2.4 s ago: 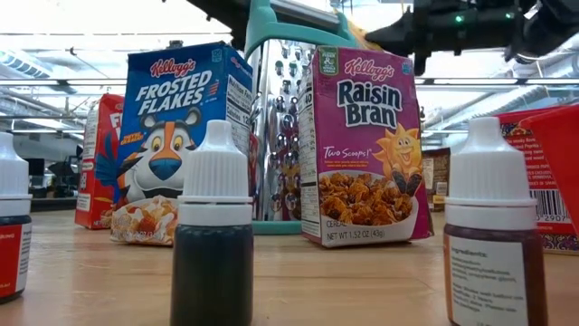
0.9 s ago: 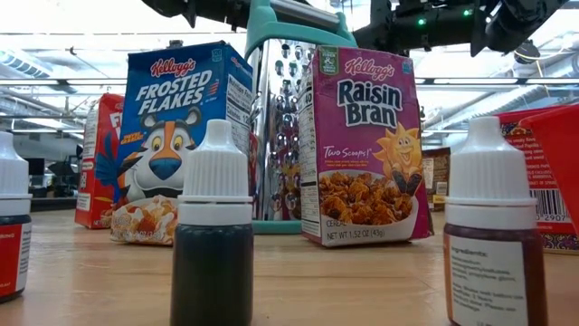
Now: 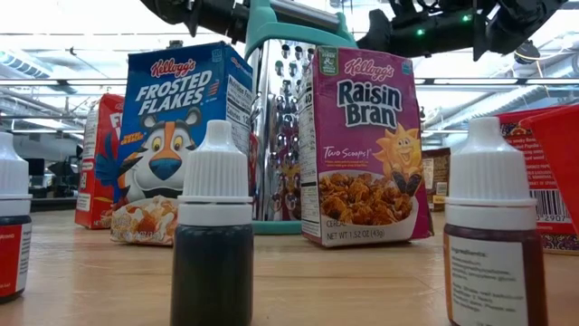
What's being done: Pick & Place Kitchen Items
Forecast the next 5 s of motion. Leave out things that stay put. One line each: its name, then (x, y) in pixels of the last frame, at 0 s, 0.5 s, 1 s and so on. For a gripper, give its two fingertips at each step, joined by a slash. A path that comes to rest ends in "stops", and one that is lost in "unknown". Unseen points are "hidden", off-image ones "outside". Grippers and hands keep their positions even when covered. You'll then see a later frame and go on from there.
robot's left gripper: (316, 49)/(318, 47) (302, 80)/(303, 78) (294, 102)/(297, 101) (304, 135)/(307, 134) (304, 141)/(308, 140) (306, 142)/(310, 141) (306, 141)/(311, 140) (308, 142)/(321, 138) (315, 145)/(327, 141) (320, 146)/(332, 142) (316, 129)/(333, 121)
robot's right gripper: (343, 53)/(345, 54) (350, 69)/(354, 71) (352, 76)/(356, 78) (354, 81)/(357, 82) (354, 82)/(357, 83) (354, 82)/(357, 83) (354, 82)/(357, 83) (355, 83)/(358, 84) (356, 87)/(359, 87) stops

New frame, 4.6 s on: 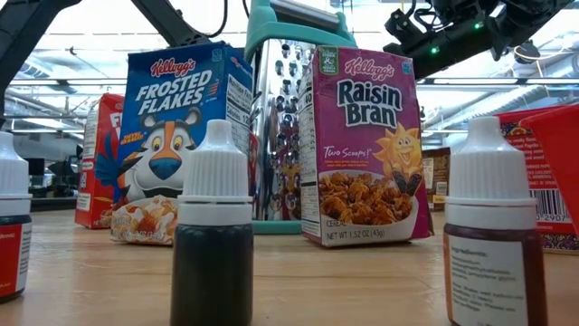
robot's left gripper: (320, 143)/(333, 139) (314, 126)/(332, 118) (296, 111)/(313, 105) (288, 113)/(305, 108) stops
robot's right gripper: (357, 89)/(360, 90) (361, 94)/(365, 94) (399, 129)/(405, 127) (411, 147)/(417, 147) (422, 161)/(428, 160) (406, 141)/(411, 142) (425, 141)/(431, 142) (433, 154)/(438, 154) (436, 157)/(436, 157) (430, 134)/(430, 134) (430, 134)/(436, 135)

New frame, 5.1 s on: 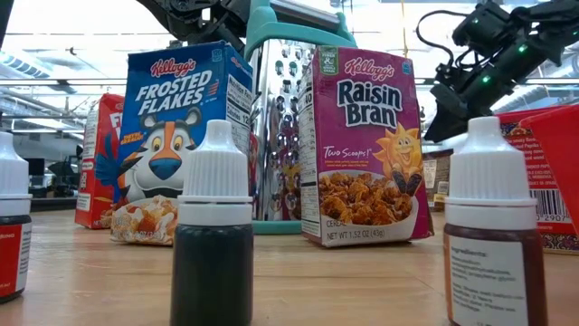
brown snack packet: (438, 179) (438, 179) (438, 179) (438, 179) (438, 179) (438, 179) (438, 179) (438, 179) (435, 166) (432, 150) (440, 114)
robot's right gripper: (430, 134)/(439, 136) (432, 146)/(444, 148) (431, 159)/(440, 161) (432, 159)/(432, 159) (425, 139)/(426, 139) (427, 137)/(437, 139) (440, 151)/(455, 151) (440, 159)/(451, 160) (445, 159)/(445, 159) (440, 130)/(440, 130) (448, 91)/(448, 91)

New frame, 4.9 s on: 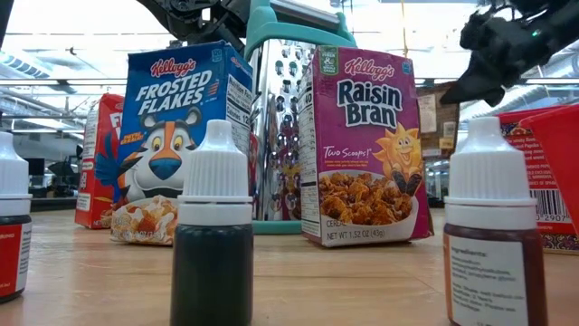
brown snack packet: (432, 120) (470, 89) hidden hidden hidden hidden hidden hidden hidden hidden hidden
robot's right gripper: (444, 97)/(444, 97) (484, 55)/(484, 55) outside outside outside outside outside outside outside outside outside

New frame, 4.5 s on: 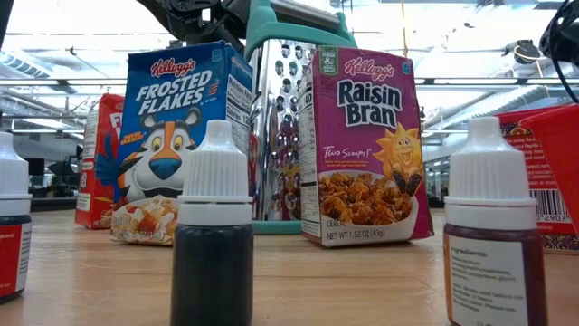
robot's right gripper: outside outside (445, 46)/(439, 54) (416, 93)/(420, 94) (405, 121)/(411, 123) (390, 138)/(397, 140) (378, 152)/(387, 153) (361, 161)/(371, 162) (350, 162)/(360, 163) (353, 163)/(361, 164) (372, 112)/(375, 118)

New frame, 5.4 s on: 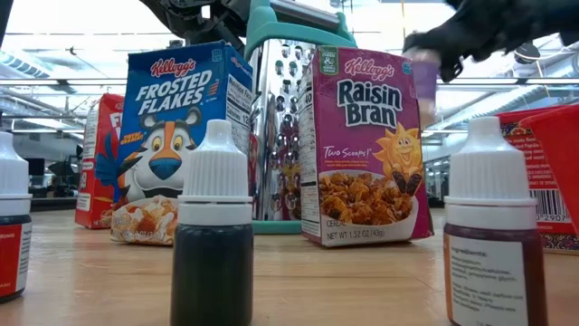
robot's right gripper: (414, 40)/(405, 57) outside outside outside outside outside outside outside outside outside outside

